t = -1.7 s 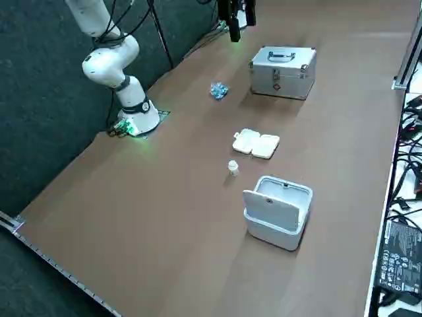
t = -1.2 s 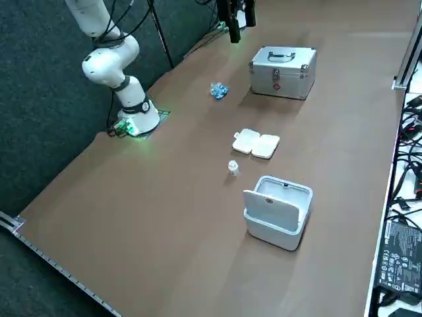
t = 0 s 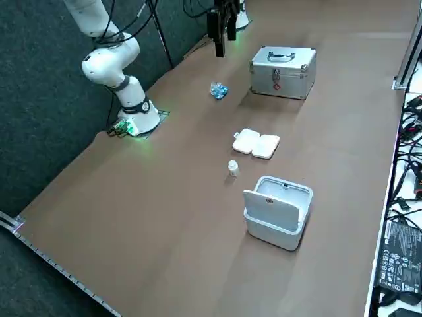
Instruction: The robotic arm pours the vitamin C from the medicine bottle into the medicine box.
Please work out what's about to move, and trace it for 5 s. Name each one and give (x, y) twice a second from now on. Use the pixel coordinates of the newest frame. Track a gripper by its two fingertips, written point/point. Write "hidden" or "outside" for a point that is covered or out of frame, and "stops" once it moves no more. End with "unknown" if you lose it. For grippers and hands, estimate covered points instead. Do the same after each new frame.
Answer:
black two-finger gripper: (220, 55)/(232, 40) (230, 71)/(237, 56) (239, 86)/(242, 72) (246, 101)/(246, 87) (244, 111)/(239, 100) (239, 133)/(230, 126) (236, 141)/(225, 131) (233, 150)/(220, 136) (232, 158)/(217, 142) (234, 165)/(219, 150) (236, 171)/(223, 156)

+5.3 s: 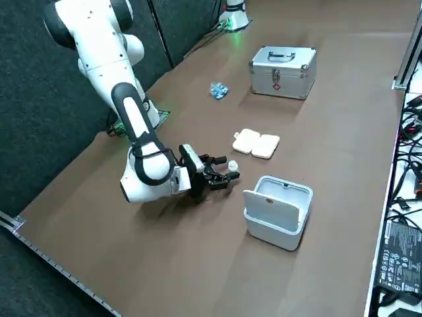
small white medicine bottle: (233, 168) (233, 168) (233, 168) (233, 168) (233, 168) (233, 168) (235, 167) (237, 166) (240, 165) (245, 160) (250, 156)
black two-finger gripper: (238, 175)/(226, 160) (239, 175)/(226, 159) (240, 175)/(227, 160) (241, 176)/(229, 161) (242, 175)/(230, 162) (242, 175)/(232, 163) (243, 174)/(234, 163) (245, 172)/(236, 162) (248, 170)/(239, 160) (253, 165)/(244, 157) (258, 161)/(249, 153)

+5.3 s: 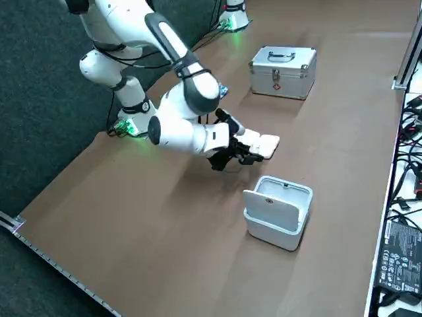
small white medicine bottle: (253, 153) (254, 149) (255, 146) (254, 144) (253, 143) (253, 142) (252, 141) (252, 140) (253, 138) (253, 137) (260, 134)
black two-finger gripper: (262, 158)/(253, 150) (262, 155)/(253, 147) (262, 152)/(254, 144) (261, 150)/(252, 143) (260, 149)/(250, 142) (260, 147)/(249, 141) (260, 146)/(248, 140) (260, 145)/(248, 140) (260, 144)/(248, 139) (260, 143)/(248, 138) (267, 139)/(254, 136)

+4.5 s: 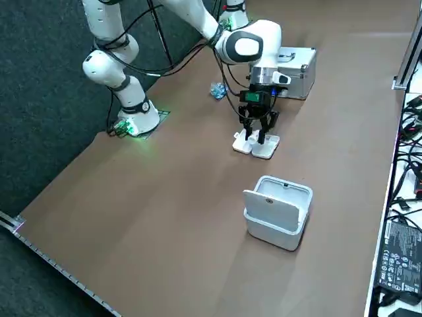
small white medicine bottle: (253, 137) (260, 134) (262, 132) (261, 132) (261, 132) (261, 129) (259, 127) (257, 125) (254, 123) (253, 125) (252, 128)
black two-finger gripper: (260, 143)/(248, 138) (267, 139)/(254, 136) (270, 138)/(256, 134) (269, 137)/(255, 134) (269, 136)/(255, 133) (268, 134)/(255, 131) (266, 133)/(254, 128) (264, 131)/(253, 126) (262, 130)/(251, 123) (260, 133)/(251, 125) (259, 136)/(250, 128)

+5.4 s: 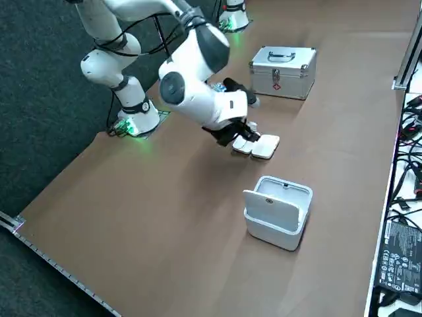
small white medicine bottle: (251, 131) (246, 139) (244, 146) (240, 153) (237, 159) (237, 163) (236, 166) stops
black two-finger gripper: (258, 139)/(250, 131) (254, 144)/(245, 135) (252, 151)/(242, 143) (249, 158)/(239, 149) (245, 164)/(236, 154) (245, 168)/(236, 158) (244, 172)/(235, 162) (242, 174)/(233, 162) (239, 177)/(230, 162) (237, 179)/(228, 162) (233, 174)/(224, 156)

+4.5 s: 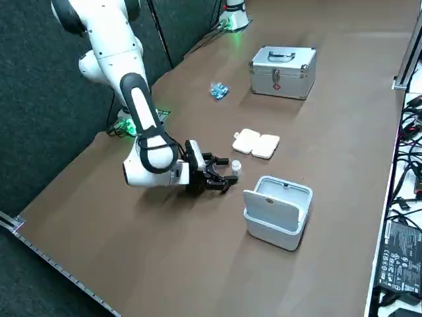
black two-finger gripper: (237, 179)/(228, 162) (233, 174)/(224, 156) (230, 170)/(220, 151) (227, 164)/(218, 146) (230, 155)/(222, 142) (232, 138)/(229, 126) (236, 115)/(238, 98) (238, 93)/(245, 73) (235, 79)/(245, 60) (231, 66)/(245, 48) (228, 56)/(242, 39)

